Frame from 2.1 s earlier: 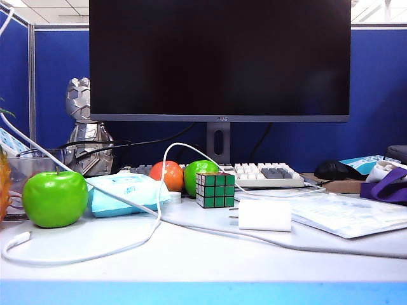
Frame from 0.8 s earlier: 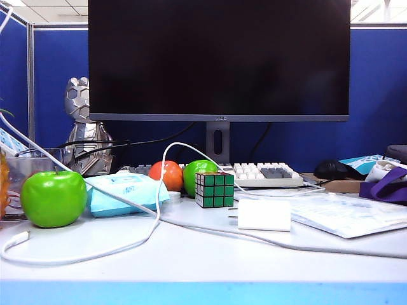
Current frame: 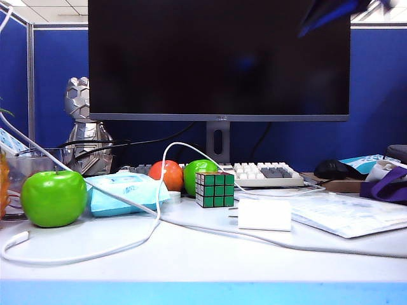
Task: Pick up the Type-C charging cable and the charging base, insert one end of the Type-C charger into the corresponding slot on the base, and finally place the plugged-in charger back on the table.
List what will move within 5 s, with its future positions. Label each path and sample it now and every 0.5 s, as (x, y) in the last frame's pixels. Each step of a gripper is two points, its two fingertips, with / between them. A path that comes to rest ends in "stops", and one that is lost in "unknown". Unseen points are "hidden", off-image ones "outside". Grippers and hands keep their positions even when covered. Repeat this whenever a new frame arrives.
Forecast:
white charger block: (265, 215) (265, 215) (265, 215) (265, 215) (260, 211) (236, 173) (238, 205) (227, 211) stops
robot's right gripper: (303, 25)/(303, 25) (249, 112)/(255, 114) (241, 194)/(260, 189) (253, 217)/(271, 207) (258, 214)/(266, 209) (222, 160)/(243, 171) (227, 194)/(260, 209) (192, 159)/(227, 179) (226, 179)/(233, 175) (232, 212)/(228, 196) (230, 223)/(232, 212)

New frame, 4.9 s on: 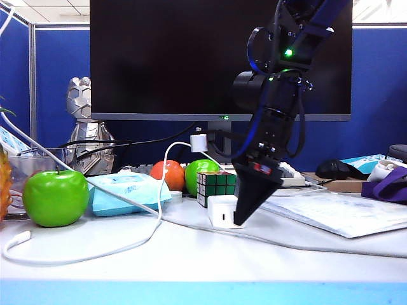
white charger block: (226, 212) (215, 200) (207, 210) (198, 209) (196, 209) (196, 209) (195, 207) (190, 140) hidden hidden hidden
robot's right gripper: (231, 224)/(231, 212) (203, 202)/(233, 214) (184, 186)/(233, 217) (179, 166)/(217, 194) (191, 159)/(204, 163) (178, 210)/(183, 196) (185, 229)/(190, 212) (187, 156)/(193, 151) outside outside outside

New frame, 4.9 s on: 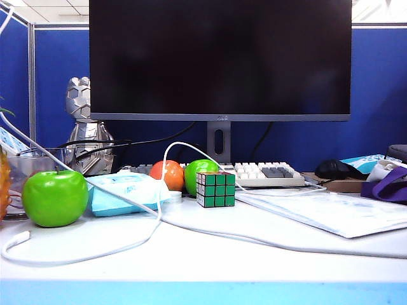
white charger block: hidden hidden (263, 12) (251, 95) (250, 190) (264, 214) (268, 215) (265, 206) (252, 132) hidden hidden
robot's right gripper: outside outside outside (235, 102)/(253, 109) (241, 223)/(259, 223) (257, 221)/(282, 216) (243, 219)/(270, 218) (252, 228)/(269, 227) (236, 152)/(253, 157) outside outside

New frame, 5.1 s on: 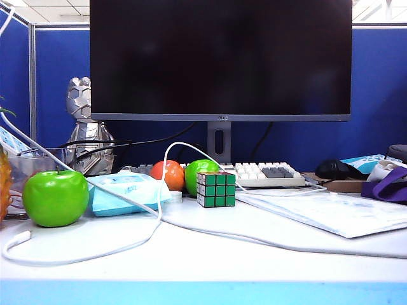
white Type-C cable: (159, 210) (159, 210) (159, 210) (159, 210) (159, 210) (159, 210) (159, 210) (159, 210) (159, 210) (190, 183) (221, 155)
robot's left gripper: outside (83, 58)/(85, 56) (11, 195)/(40, 186) (2, 242)/(45, 233) (3, 246)/(45, 238) (51, 240)/(89, 218) (172, 151)/(195, 132) (160, 197)/(188, 186) (152, 239)/(185, 233) (187, 238)/(190, 238) (244, 146)/(246, 144)

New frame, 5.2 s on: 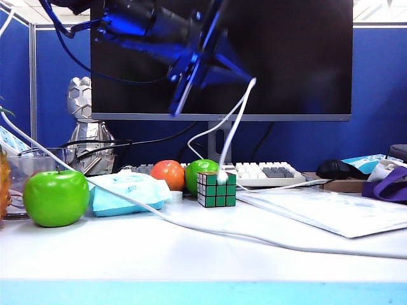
white Type-C cable: (237, 141) (239, 175) (243, 212) (243, 212) (243, 212) (243, 212) (244, 212) (248, 213) (252, 213) stops
robot's left gripper: (259, 80)/(260, 78) (263, 75)/(264, 72) (275, 66)/(276, 63) (211, 175)/(214, 172) (185, 199)/(187, 203) (205, 215)/(173, 242) (211, 240)/(178, 270) (203, 251)/(196, 258) (247, 203)/(247, 204) (230, 212)/(228, 218) (214, 226)/(195, 240)

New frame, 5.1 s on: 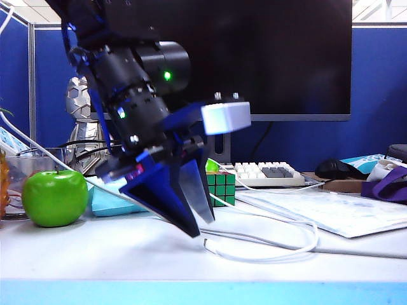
white Type-C cable: (253, 213) (253, 213) (254, 212) (287, 143) (277, 117) (283, 132) (257, 183) (265, 197) (275, 207) (279, 205) (280, 203)
robot's left gripper: (217, 225)/(199, 239) (226, 243)/(209, 260) (229, 254)/(223, 260) (327, 27)/(328, 24) outside outside (224, 106)/(226, 105) (233, 210)/(236, 209) (240, 227)/(257, 222) (241, 225)/(259, 219) (243, 186)/(260, 177)

